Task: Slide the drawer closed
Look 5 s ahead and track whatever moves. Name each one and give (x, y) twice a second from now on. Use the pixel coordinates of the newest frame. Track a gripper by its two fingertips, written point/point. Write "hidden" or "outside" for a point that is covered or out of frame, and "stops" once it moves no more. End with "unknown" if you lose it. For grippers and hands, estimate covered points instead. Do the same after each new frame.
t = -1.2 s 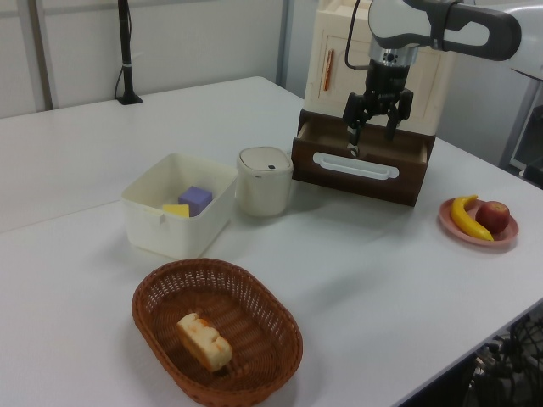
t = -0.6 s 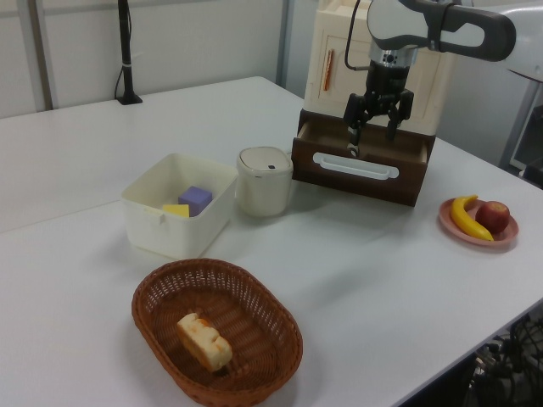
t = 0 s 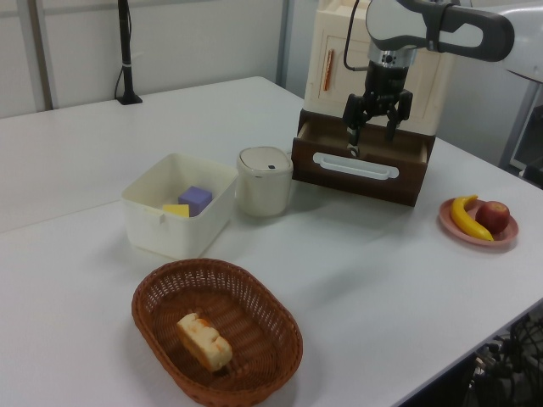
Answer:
brown drawer with white handle: (360, 157) (360, 157) (360, 157) (360, 157) (360, 157) (359, 157) (359, 156) (361, 152) (363, 146) (364, 141) (365, 139)
gripper: (387, 139)/(355, 145) (389, 140)/(356, 145) (373, 146)/(363, 147) (366, 154)/(366, 154) (351, 181)/(351, 181) (350, 178)/(350, 178) (354, 173)/(354, 173) (358, 168)/(357, 168) (362, 164)/(362, 164) (369, 157)/(368, 157) (377, 154)/(376, 154)

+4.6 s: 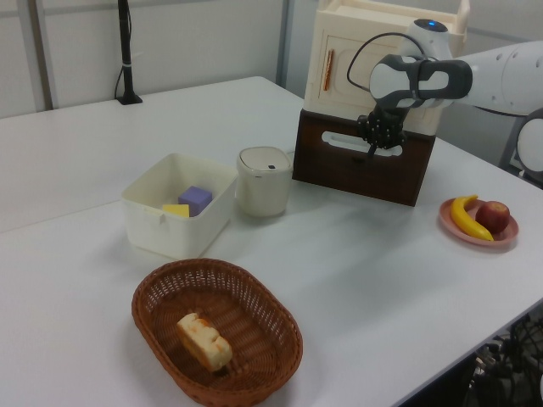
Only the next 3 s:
gripper: (370, 155)/(370, 155) (377, 154)/(376, 154) (368, 156)/(368, 156) (308, 163)/(308, 163) (334, 147)/(327, 148) (368, 124)/(339, 133) (395, 115)/(363, 119)

